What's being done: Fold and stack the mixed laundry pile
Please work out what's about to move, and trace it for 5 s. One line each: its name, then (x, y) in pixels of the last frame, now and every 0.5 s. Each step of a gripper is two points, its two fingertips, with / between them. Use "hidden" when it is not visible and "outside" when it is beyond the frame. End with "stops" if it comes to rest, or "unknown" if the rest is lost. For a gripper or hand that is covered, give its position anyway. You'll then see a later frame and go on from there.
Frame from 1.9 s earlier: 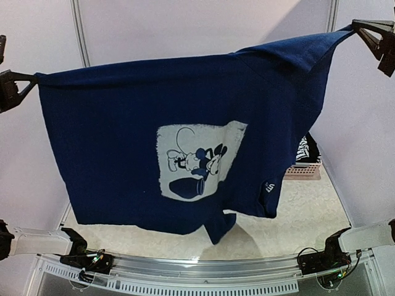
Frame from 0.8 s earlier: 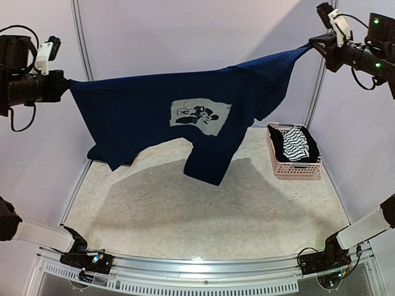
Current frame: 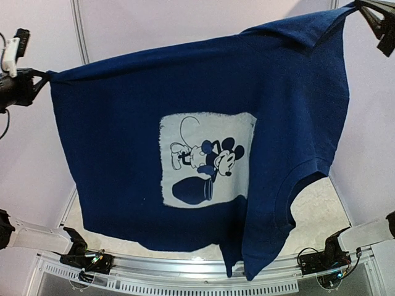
navy Mickey Mouse T-shirt: (205, 137) (205, 180) (205, 191) (205, 189) (205, 189) (205, 191) (204, 195) (203, 197) stops
robot's left gripper: (53, 77)/(53, 77) (119, 138)/(120, 138) (136, 140)/(136, 140) (129, 139)/(129, 139) (136, 138)/(136, 138) (136, 138)/(136, 138) (135, 142)/(135, 142) (131, 147)/(131, 147) (129, 150)/(129, 150) (128, 156)/(128, 156) (129, 165)/(129, 165)
robot's right gripper: (353, 1)/(353, 1) (272, 118)/(273, 117) (261, 115)/(261, 114) (258, 105)/(259, 104) (265, 114)/(265, 113) (268, 120)/(268, 120) (271, 133)/(271, 133) (271, 148)/(271, 148) (271, 161)/(271, 161) (267, 169)/(268, 169) (265, 178)/(265, 178)

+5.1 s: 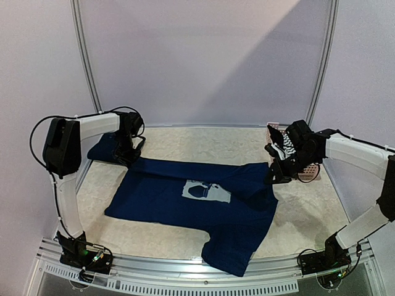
navy Mickey Mouse T-shirt: (203, 200) (203, 200) (203, 200) (203, 200) (203, 200) (202, 200) (204, 208) (204, 213) stops
robot's left gripper: (129, 167)/(129, 167) (123, 163)/(132, 168) (121, 186)/(131, 188) (126, 201)/(137, 203) (126, 214)/(135, 216) (132, 215)/(133, 215) (135, 223)/(135, 223) (132, 205)/(142, 207) (166, 166)/(176, 168) (187, 191)/(196, 193) (191, 191)/(200, 192)
robot's right gripper: (264, 182)/(266, 183) (260, 161)/(265, 161) (262, 187)/(265, 183) (263, 233)/(260, 224) (265, 246)/(260, 236) (258, 244)/(257, 243) (275, 247)/(274, 247) (280, 238)/(274, 229) (265, 183)/(265, 177) (255, 216)/(255, 206) (253, 219)/(253, 211)

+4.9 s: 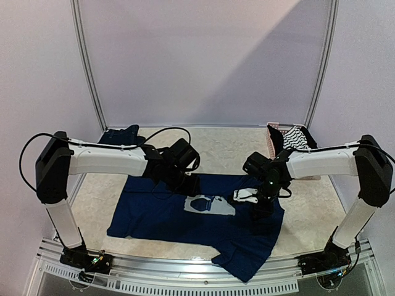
robot's left gripper: (190, 191)/(200, 192) (201, 191)/(210, 193) (216, 203)/(225, 206) (234, 195)/(241, 201) (244, 202)/(250, 207) (247, 200)/(252, 204) (249, 203)/(250, 203) (245, 194)/(245, 194) (232, 191)/(234, 192) (232, 187)/(235, 188) (234, 190)/(241, 195)
robot's right gripper: (253, 220)/(253, 210) (250, 205)/(250, 205) (254, 188)/(255, 188) (258, 178)/(262, 174) (277, 175)/(281, 170) (276, 179)/(280, 174) (274, 182)/(278, 178) (275, 201)/(276, 195) (268, 206)/(268, 198) (265, 197)/(265, 196) (262, 181)/(262, 181)

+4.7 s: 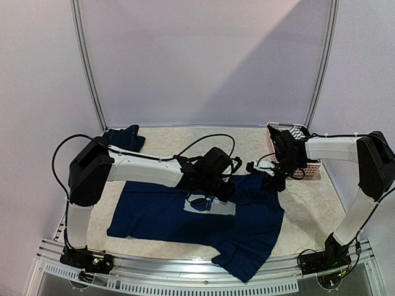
robot's left gripper: (230, 190)/(234, 192) (248, 188)/(254, 193) (246, 199)/(252, 205) (246, 198)/(250, 202) (248, 200)/(248, 201) (244, 193)/(244, 193) (240, 191)/(240, 191) (237, 198)/(237, 199) (230, 208)/(230, 208) (229, 209)/(229, 209) (224, 204)/(225, 205)
robot's right gripper: (262, 188)/(262, 188) (262, 182)/(262, 181) (261, 182)/(261, 181) (262, 182)/(262, 182) (262, 182)/(262, 182) (264, 179)/(265, 178) (267, 179)/(267, 178) (272, 190)/(272, 190) (268, 201)/(268, 200) (270, 199)/(270, 198) (266, 208)/(266, 208)

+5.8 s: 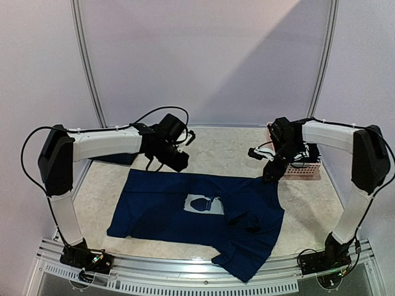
robot's left gripper: (180, 163)/(187, 167) (155, 177)/(161, 178) (148, 180)/(155, 181) (139, 172)/(146, 173) (156, 170)/(164, 172) (148, 175)/(157, 177) (147, 177)/(156, 179) (165, 182)/(174, 184) (213, 209)/(222, 209) (220, 211)/(227, 211) (219, 213)/(222, 213)
robot's right gripper: (264, 182)/(267, 177) (268, 180)/(271, 176) (271, 182)/(275, 178) (263, 172)/(268, 168) (254, 185)/(258, 179) (247, 201)/(249, 195) (240, 224)/(240, 216) (240, 205)/(241, 198) (251, 184)/(255, 178) (252, 186)/(256, 180) (254, 187)/(258, 181)

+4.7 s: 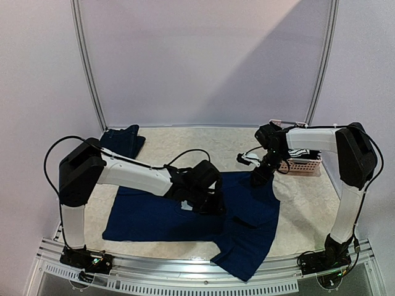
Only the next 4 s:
navy Mickey Mouse T-shirt: (199, 213) (199, 213) (199, 213) (199, 213) (199, 213) (199, 213) (201, 205) stops
robot's left gripper: (220, 213)/(226, 212) (220, 214)/(221, 214) (219, 212)/(219, 212) (213, 212)/(214, 212) (179, 183)/(185, 183) (136, 181)/(141, 182) (133, 177)/(137, 178) (137, 155)/(143, 157) (124, 163)/(134, 168)
robot's right gripper: (253, 186)/(257, 180) (254, 188)/(258, 182) (256, 190)/(260, 184) (257, 190)/(261, 184) (258, 179)/(262, 173) (258, 174)/(262, 166) (259, 167)/(262, 160) (263, 166)/(268, 157) (268, 252)/(261, 241)

